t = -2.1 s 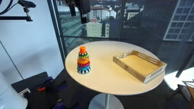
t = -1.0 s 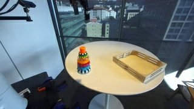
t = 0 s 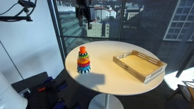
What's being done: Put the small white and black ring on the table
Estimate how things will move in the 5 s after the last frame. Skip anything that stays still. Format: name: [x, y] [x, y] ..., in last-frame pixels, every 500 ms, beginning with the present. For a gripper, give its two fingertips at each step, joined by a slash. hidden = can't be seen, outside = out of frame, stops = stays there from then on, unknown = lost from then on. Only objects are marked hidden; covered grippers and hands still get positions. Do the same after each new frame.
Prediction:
small black and white striped ring: [83, 53] [83, 53] [83, 53] [83, 53] [83, 53] [83, 53] [83, 53] [82, 51] [83, 48] [83, 43] [84, 38]
gripper: [89, 29]/[81, 27] [89, 30]/[81, 28] [88, 40]/[80, 37] [87, 49]/[80, 45] [87, 53]/[80, 49] [87, 54]/[80, 50] [86, 54]/[81, 52] [86, 54]/[81, 51] [85, 50]/[80, 47] [84, 44]/[79, 41] [87, 39]/[82, 37]

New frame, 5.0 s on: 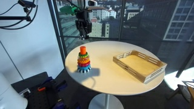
small black and white striped ring: [84, 38] [88, 42] [92, 49] [94, 57] [96, 64] [97, 70] [98, 74] [97, 76] stops
gripper: [87, 39]/[82, 37] [91, 43]/[87, 40] [95, 51]/[90, 47] [97, 60]/[93, 55] [99, 67]/[95, 62] [100, 73]/[96, 67] [101, 76]/[97, 70] [101, 75]/[95, 68] [98, 70]/[93, 64] [100, 61]/[93, 55] [95, 53]/[89, 47]

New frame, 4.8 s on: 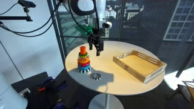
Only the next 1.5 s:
gripper: [97, 56]/[91, 50] [93, 47]/[87, 42] [87, 41]/[81, 37] [85, 40]/[79, 36]

